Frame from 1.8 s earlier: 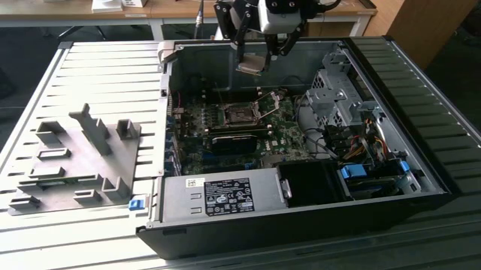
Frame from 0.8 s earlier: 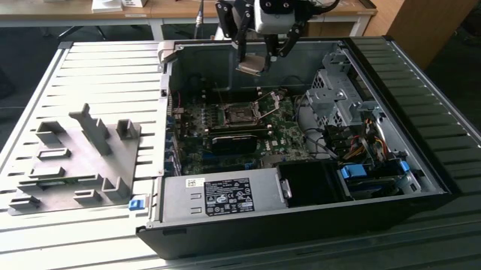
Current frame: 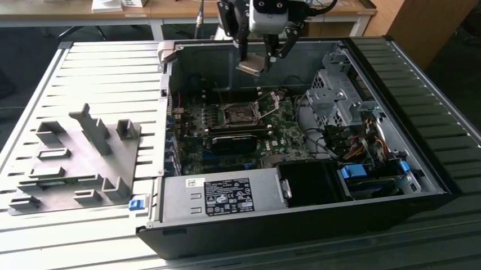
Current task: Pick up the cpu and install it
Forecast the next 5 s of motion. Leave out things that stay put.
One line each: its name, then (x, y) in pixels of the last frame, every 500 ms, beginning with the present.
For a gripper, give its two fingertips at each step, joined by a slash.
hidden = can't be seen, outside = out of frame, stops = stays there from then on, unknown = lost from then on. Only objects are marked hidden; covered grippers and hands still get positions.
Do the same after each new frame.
gripper: (266, 78)/(245, 69) (266, 79)/(245, 69) (266, 79)/(246, 69) (266, 79)/(246, 69) (266, 79)/(246, 69) (266, 79)/(247, 69) (266, 80)/(247, 69) (266, 81)/(248, 69) (266, 82)/(250, 69) (266, 84)/(251, 71) (265, 88)/(252, 74)

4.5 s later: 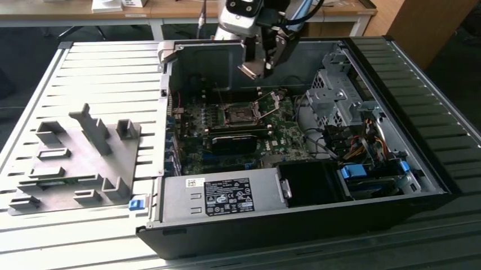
silver CPU chip: (254, 69) (254, 72) (254, 75) (253, 77) (253, 79) (253, 81) (253, 81) (252, 79) stops
gripper: (266, 84)/(251, 71) (265, 88)/(252, 74) (264, 92)/(253, 77) (264, 95)/(254, 80) (263, 97)/(255, 82) (262, 99)/(256, 83) (261, 97)/(255, 82) (259, 94)/(254, 79) stops

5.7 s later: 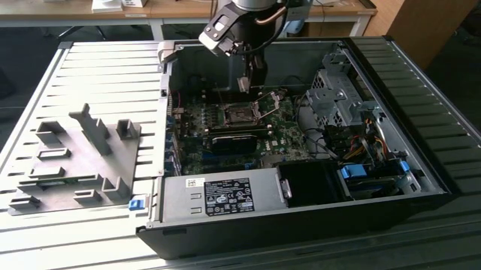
silver CPU chip: (247, 84) (245, 86) (244, 89) (244, 91) (243, 93) (243, 96) (243, 98) (242, 100) (242, 102) stops
gripper: (254, 99)/(250, 85) (251, 102)/(247, 88) (250, 104)/(247, 90) (250, 107)/(247, 93) (250, 109)/(246, 95) (249, 110)/(246, 96) (249, 112)/(245, 99) (248, 114)/(245, 100) (247, 116)/(244, 102) stops

